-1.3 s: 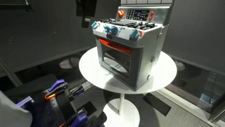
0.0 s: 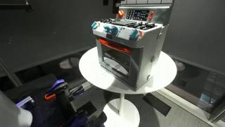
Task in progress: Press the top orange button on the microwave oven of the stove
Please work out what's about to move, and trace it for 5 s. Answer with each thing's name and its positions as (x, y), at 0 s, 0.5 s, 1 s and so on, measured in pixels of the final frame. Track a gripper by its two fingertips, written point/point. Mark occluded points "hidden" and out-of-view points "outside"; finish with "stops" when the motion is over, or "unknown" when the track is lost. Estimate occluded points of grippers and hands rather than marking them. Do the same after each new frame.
black robot gripper: (105, 5)/(116, 13) (125, 6)/(137, 10) (139, 9)/(151, 13) (144, 11)/(156, 14) (148, 12)/(160, 15) (150, 13)/(162, 16) (150, 13)/(163, 16) (150, 14)/(162, 17) (145, 14)/(157, 16) (133, 9)/(148, 8) (121, 7)/(137, 5)

